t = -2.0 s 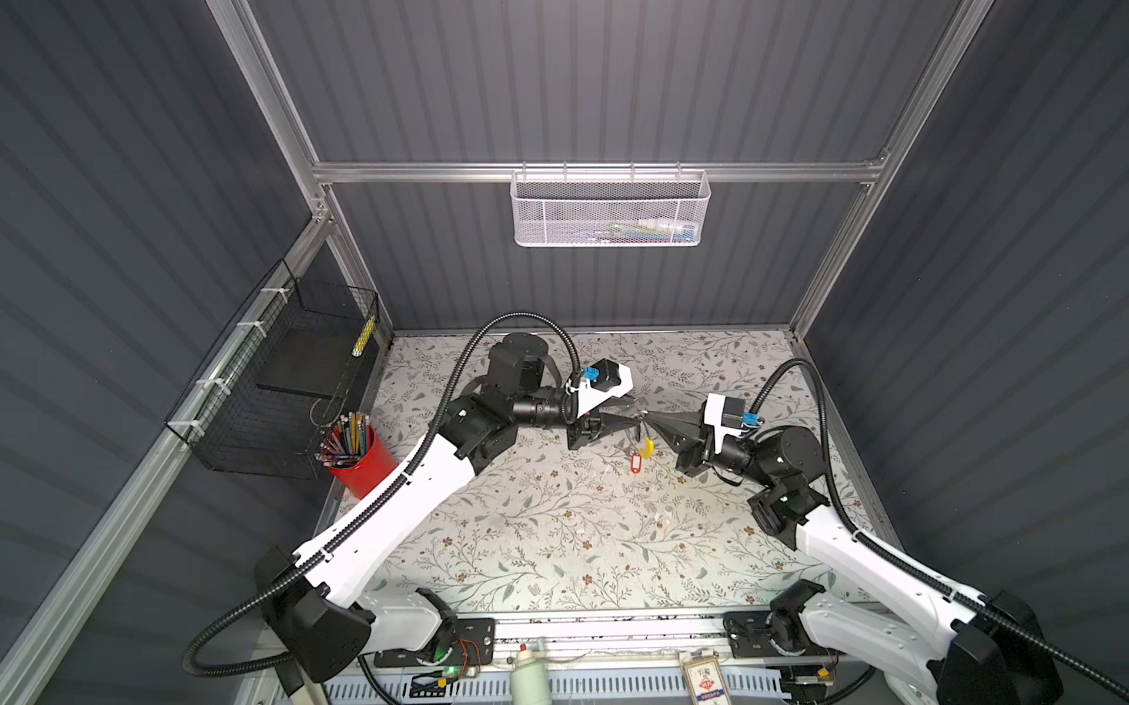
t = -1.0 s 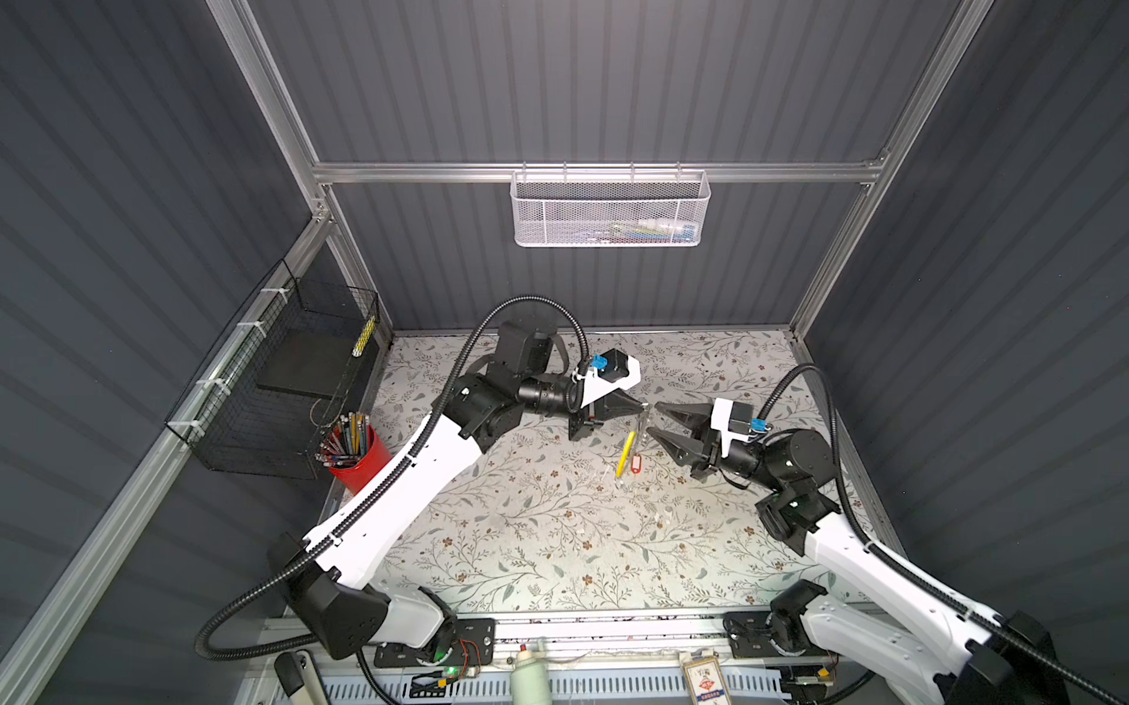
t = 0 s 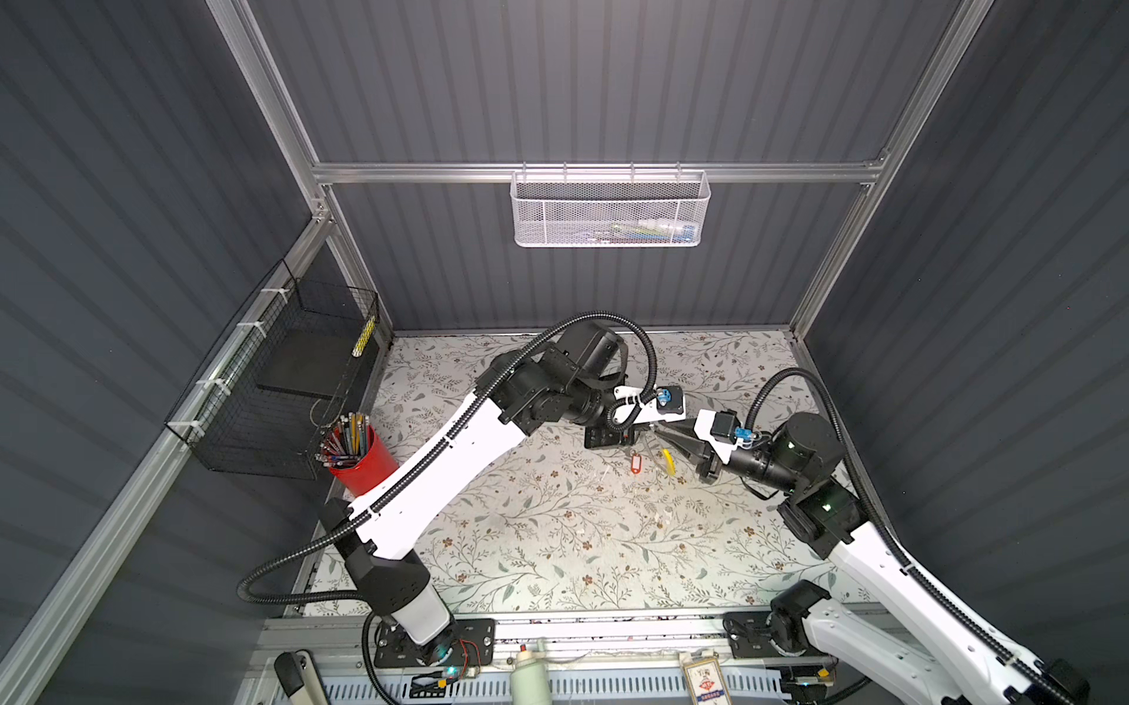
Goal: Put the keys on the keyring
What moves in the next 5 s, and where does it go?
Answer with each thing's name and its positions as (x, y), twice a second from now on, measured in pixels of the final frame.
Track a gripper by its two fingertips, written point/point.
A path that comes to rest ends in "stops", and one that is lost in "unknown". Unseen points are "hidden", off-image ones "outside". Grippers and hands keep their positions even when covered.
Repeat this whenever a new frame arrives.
large metal keyring with yellow grip: (669, 464) (652, 461) (647, 456) (646, 446) (648, 443) (654, 440) (660, 438) (667, 435) (660, 438) (666, 438) (666, 430)
robot's left gripper: (647, 427)/(647, 428) (649, 428)/(649, 428) (627, 397)/(632, 424) (626, 400)/(634, 424) (644, 409)/(650, 426) (656, 413)/(656, 415) (659, 409)/(660, 411) (657, 406)/(658, 408) (645, 402)/(646, 404) (648, 406)/(648, 408) (655, 404)/(655, 406)
robot's right gripper: (655, 431)/(659, 422) (655, 427)/(655, 427) (655, 426)/(655, 425) (657, 417)/(657, 416) (658, 411)/(658, 411) (660, 403)/(660, 403) (666, 394)/(666, 394) stops

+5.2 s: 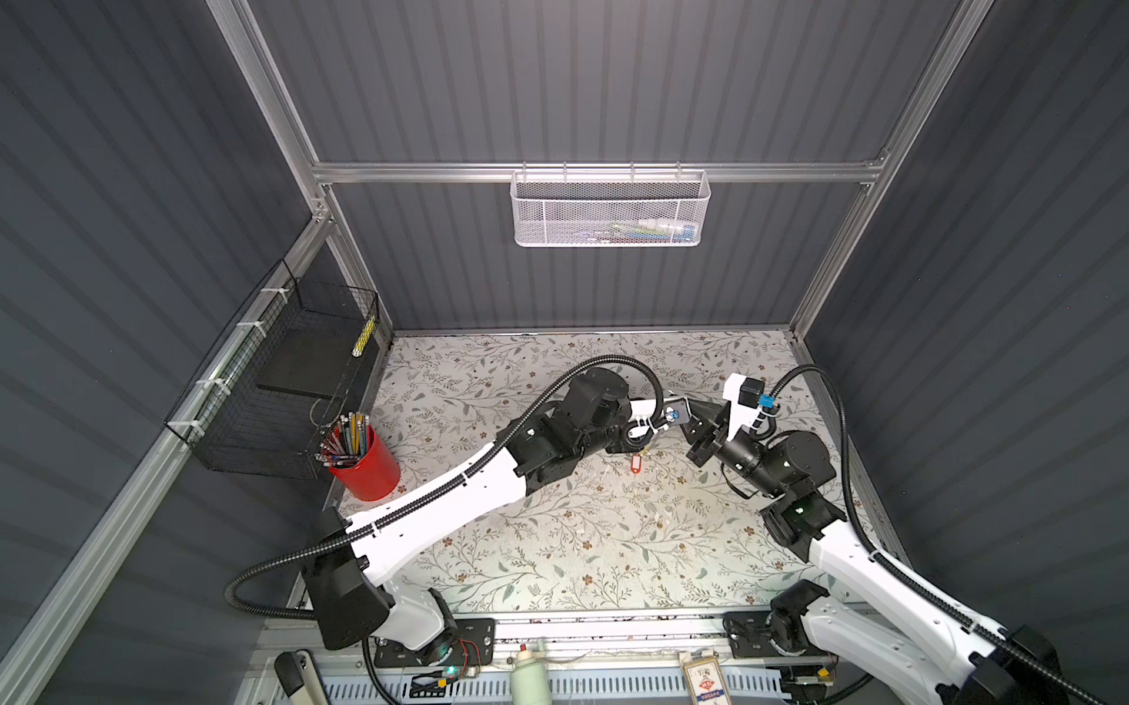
large metal keyring with yellow grip: (661, 425) (653, 432) (653, 429) (653, 446) (654, 456) (653, 454) (653, 442) (645, 447) (642, 463) (641, 481) (626, 493)
robot's left gripper: (649, 403)/(650, 405) (645, 394)/(646, 397) (630, 400)/(638, 424) (640, 408)/(644, 426) (645, 415)/(651, 441) (654, 430)/(655, 435) (646, 422)/(646, 423) (637, 427)/(637, 428) (634, 434)/(634, 435) (637, 446)/(637, 447) (609, 462)/(609, 464)
robot's right gripper: (670, 397)/(670, 397) (670, 398)/(670, 398) (668, 398)/(669, 398) (656, 417)/(656, 417) (656, 421)/(656, 421) (657, 421)/(657, 421) (660, 423)/(661, 423) (659, 432)/(659, 432) (658, 435)/(658, 435) (662, 447)/(676, 427) (684, 443)/(705, 426)

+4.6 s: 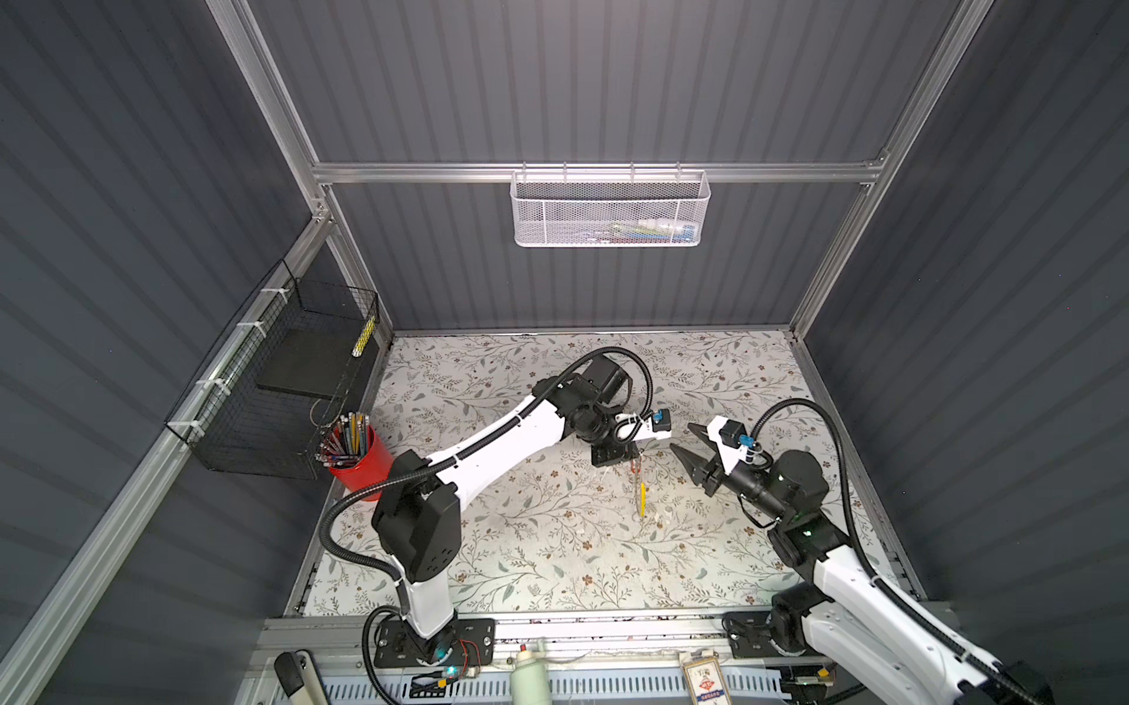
large metal keyring with yellow grip: (640, 485) (623, 495) (598, 497) stops
robot's left gripper: (634, 452)/(634, 454) (602, 463)/(602, 465) (560, 474)/(560, 475) (538, 465)/(538, 485) (573, 448)/(578, 471) (593, 467)/(601, 482) (580, 452)/(588, 461) (581, 463)/(587, 471) stops
robot's right gripper: (672, 443)/(688, 425) (682, 445)/(702, 429) (666, 452)/(683, 434) (659, 464)/(671, 444) (665, 467)/(676, 447) (669, 473)/(679, 454) (665, 475)/(675, 459) stops

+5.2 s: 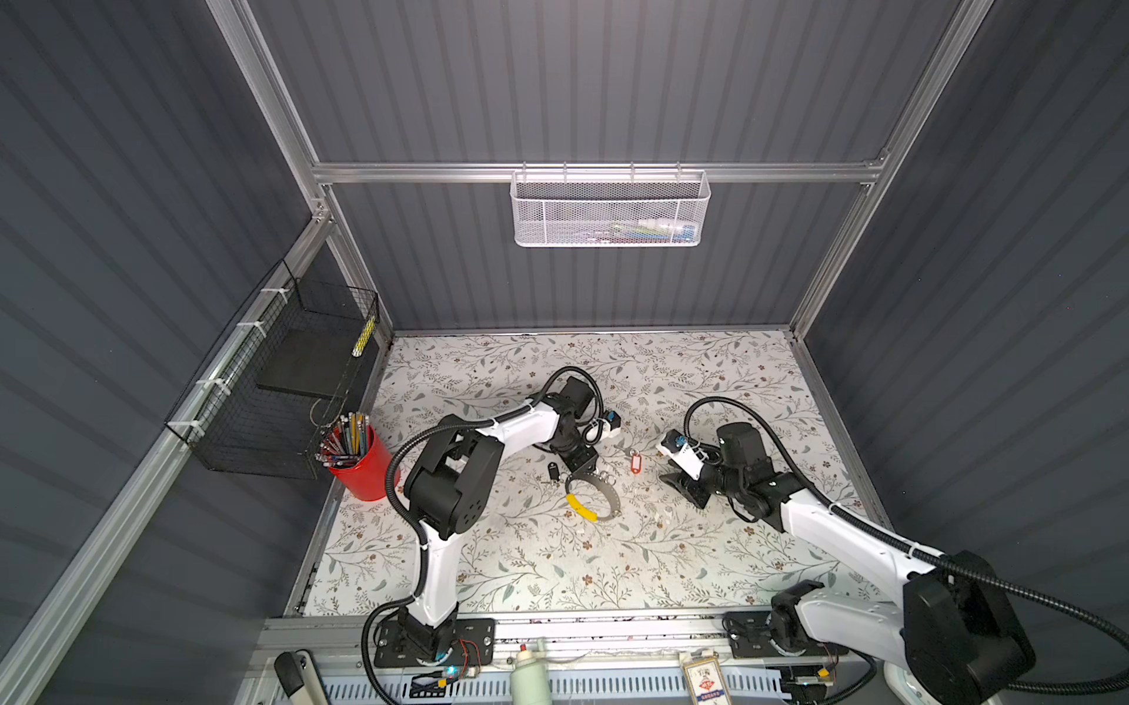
large metal keyring with yellow grip: (593, 495) (593, 495) (593, 495) (616, 439) (632, 430) (633, 436) (635, 446) (639, 453) (640, 453) (640, 450) (640, 438)
key with black tag: (554, 472) (554, 472) (556, 472) hidden hidden hidden hidden (628, 428) (627, 440) hidden hidden
robot's left gripper: (588, 464)/(593, 471) (590, 468)/(590, 469) (589, 465)/(589, 465) (608, 428)/(608, 428) (629, 405)/(629, 405) (640, 409)/(640, 409) (644, 416)/(644, 416) (645, 418)/(645, 418) (646, 419)/(646, 419) (630, 400)/(634, 425) (631, 411)/(634, 429)
robot's right gripper: (661, 474)/(669, 461) (661, 473)/(669, 460) (661, 468)/(669, 454) (654, 440)/(662, 424) (652, 423)/(658, 408) (653, 421)/(657, 410) (648, 421)/(651, 411) (646, 421)/(648, 415) (646, 420)/(646, 420) stops

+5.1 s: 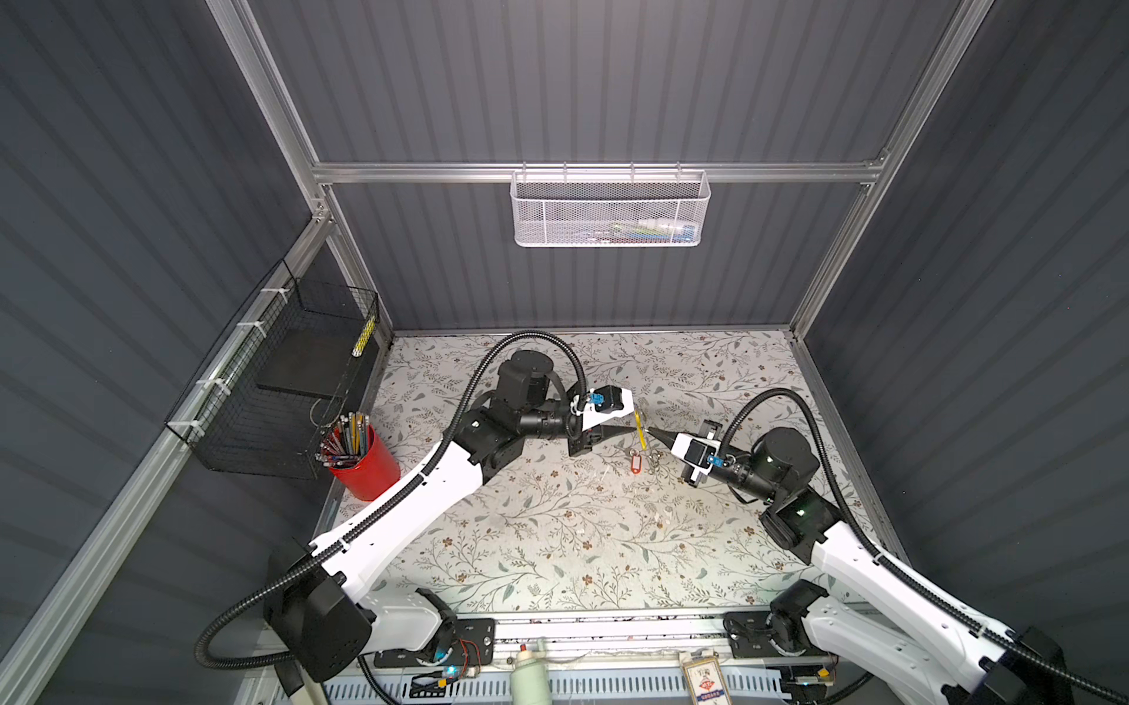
large metal keyring with yellow grip: (640, 434) (649, 441) (646, 448) (644, 455) (639, 451) (641, 444) (645, 447) stops
robot's left gripper: (632, 412)/(635, 429) (633, 417)/(636, 431) (641, 424)/(642, 437) (649, 432)/(649, 441) (651, 438)/(651, 438) (652, 425)/(652, 425) (657, 429)/(657, 429) (657, 431)/(657, 432) (655, 431)/(655, 431) (654, 433)/(654, 433) (643, 415)/(645, 436)

